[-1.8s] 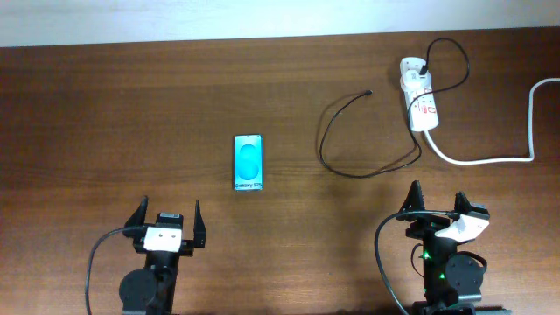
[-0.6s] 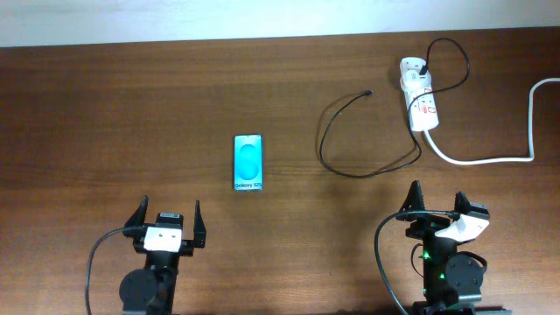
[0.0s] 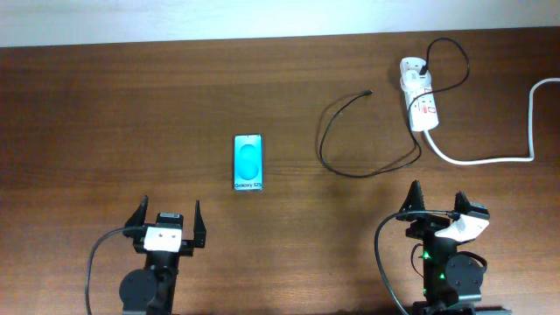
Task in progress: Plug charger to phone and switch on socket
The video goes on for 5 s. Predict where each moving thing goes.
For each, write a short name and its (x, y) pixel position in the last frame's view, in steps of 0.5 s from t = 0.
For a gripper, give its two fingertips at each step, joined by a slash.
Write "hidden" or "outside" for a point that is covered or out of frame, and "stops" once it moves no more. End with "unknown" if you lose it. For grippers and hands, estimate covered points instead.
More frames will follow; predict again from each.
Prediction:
robot's left gripper: (148, 198)/(196, 202) (148, 196)/(196, 200) (134, 194)/(189, 199) (138, 189)/(192, 197) (146, 169)/(200, 182) (163, 163)/(213, 178) (199, 152)/(238, 168) (204, 148)/(241, 159) (204, 139)/(250, 138) (213, 153)/(255, 147) (232, 155)/(271, 153)

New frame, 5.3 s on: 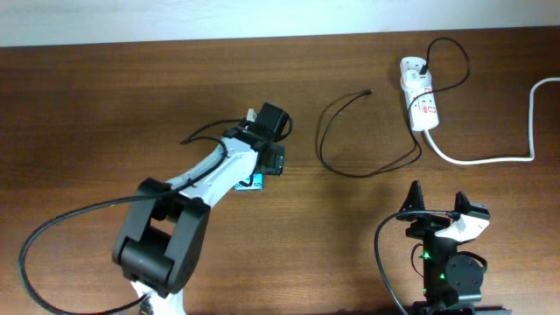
blue-screen Galaxy phone: (248, 162) (248, 162) (248, 162) (248, 162) (248, 162) (248, 164) (247, 165) (249, 160) (254, 148) (259, 135) (261, 124)
robot's left gripper: (232, 156)/(270, 160) (229, 158)/(266, 163) (229, 164)/(266, 164) (234, 164)/(267, 164) (236, 168)/(262, 168) (236, 169)/(262, 169) (234, 172)/(261, 173) (235, 161)/(263, 162) (234, 147)/(266, 144) (265, 152)/(297, 141) (247, 134)/(271, 111)

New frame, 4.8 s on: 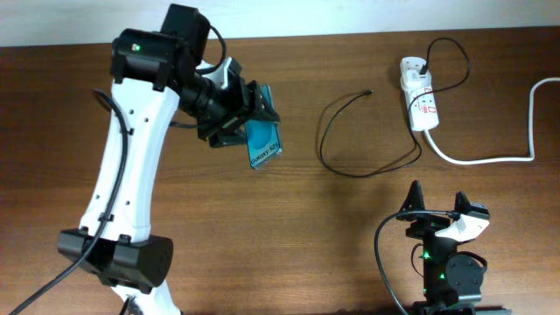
blue-screen Galaxy phone: (262, 128) (260, 119) (261, 114) (252, 113) (237, 110) (233, 109) (234, 111) (234, 113) (233, 115) (234, 117) (267, 117)
robot's left gripper: (252, 140)/(279, 122) (252, 135)/(275, 111) (255, 135)/(277, 111) (238, 126)/(269, 112) (215, 116)/(252, 107) (218, 122)/(253, 114) (218, 121)/(253, 113) (218, 123)/(253, 114) (217, 125)/(252, 117) (218, 127)/(253, 118) (258, 130)/(286, 106)
robot's right gripper: (416, 183)/(458, 193) (416, 183)/(458, 193) (416, 183)/(458, 193) (416, 183)/(458, 193) (365, 205)/(400, 190) (345, 232)/(362, 223) (341, 195)/(368, 206) (361, 135)/(382, 159) (390, 108)/(413, 142) (369, 107)/(390, 139) (385, 151)/(419, 177)

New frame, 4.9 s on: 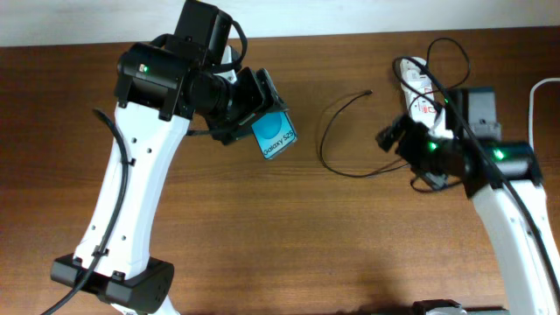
blue-screen Galaxy phone: (266, 117) (273, 116) (276, 111) (281, 104) (282, 103) (304, 126) (326, 149) (348, 172) (313, 164) (278, 156) (260, 151)
robot's left gripper: (255, 129)/(284, 107) (267, 132)/(291, 103) (268, 131)/(292, 102) (273, 120)/(293, 88) (277, 110)/(289, 90) (223, 102)/(268, 77) (85, 239)/(140, 213) (202, 214)/(223, 176) (242, 172)/(260, 140) (248, 163)/(254, 138) (248, 158)/(250, 141)
robot's right gripper: (379, 136)/(411, 163) (369, 174)/(403, 172) (311, 157)/(340, 139) (280, 112)/(303, 110) (285, 110)/(286, 110) (335, 133)/(335, 133) (379, 212)/(379, 212) (352, 180)/(353, 180) (286, 155)/(286, 155) (271, 153)/(271, 153) (265, 157)/(265, 157)

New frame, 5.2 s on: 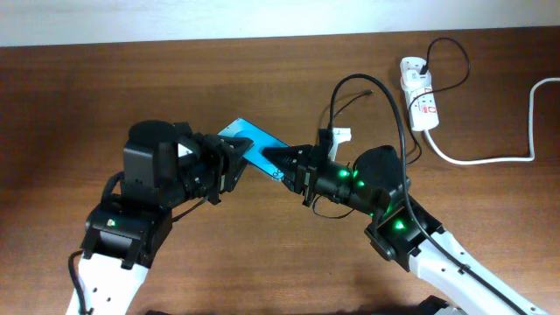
robot's left gripper: (247, 156)/(249, 142) (248, 149)/(248, 145) (247, 150)/(248, 144) (249, 154)/(250, 147) (252, 149)/(253, 145) (254, 144)/(254, 142) (254, 144)/(254, 142) (254, 146)/(255, 145) (254, 149)/(255, 148) (250, 147)/(251, 146) (250, 147)/(251, 146)
robot's right gripper: (264, 153)/(264, 153) (265, 152)/(265, 152) (256, 158)/(256, 158) (260, 155)/(260, 156) (263, 154)/(263, 155) (264, 148)/(265, 158) (277, 143)/(281, 159) (363, 128)/(377, 146) (368, 97)/(375, 119) (362, 87)/(364, 108) (366, 108)/(366, 109)

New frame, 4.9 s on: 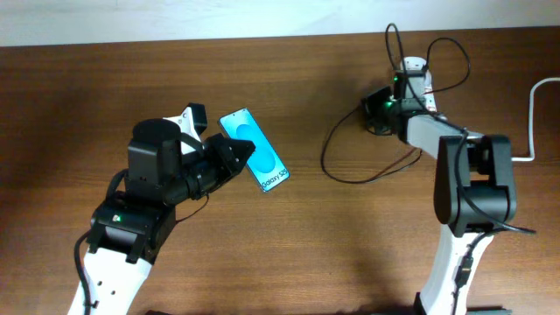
blue-screen Galaxy phone: (254, 150) (246, 144) (233, 131) (236, 130) (237, 127) (236, 121) (237, 122) stops
black charger cable: (400, 127) (407, 144) (396, 154) (384, 152) (374, 148) (369, 145) stops
robot's left gripper: (250, 147)/(251, 146) (235, 140)/(236, 139) (231, 129)/(231, 129) (234, 132)/(234, 132) (234, 126)/(235, 125) (233, 118)/(234, 118) (233, 118)/(234, 118) (237, 122)/(237, 122) stops
robot's right gripper: (362, 102)/(362, 102) (356, 132)/(357, 132) (316, 184)/(316, 184) (317, 216)/(318, 216) (290, 210)/(290, 210) (280, 191)/(280, 190) (271, 200)/(271, 199) (278, 204)/(278, 204) (276, 198)/(276, 198) (276, 193)/(276, 193) (267, 185)/(267, 185)

